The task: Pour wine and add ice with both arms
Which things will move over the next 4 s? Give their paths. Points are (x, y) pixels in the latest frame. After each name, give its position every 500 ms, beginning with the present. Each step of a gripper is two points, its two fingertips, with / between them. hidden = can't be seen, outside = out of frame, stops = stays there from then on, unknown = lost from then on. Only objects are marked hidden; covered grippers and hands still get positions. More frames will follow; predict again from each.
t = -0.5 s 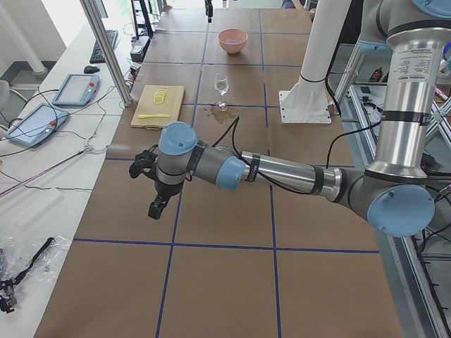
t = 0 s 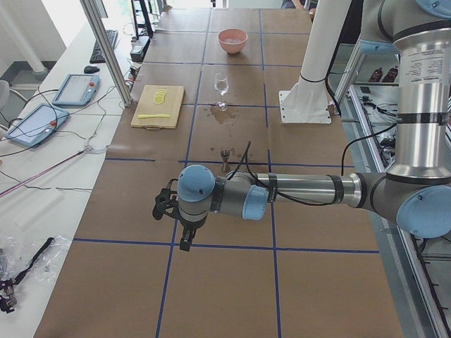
robot's left gripper: (187, 244)/(195, 218) (187, 242)/(192, 216) (177, 242)/(182, 215) (180, 242)/(183, 216) (182, 241)/(185, 215) stops
robot's right gripper: (214, 10)/(213, 5) (217, 9)/(216, 4) (218, 8)/(218, 3) (219, 8)/(219, 3) (221, 7)/(221, 2) (220, 3)/outside stops

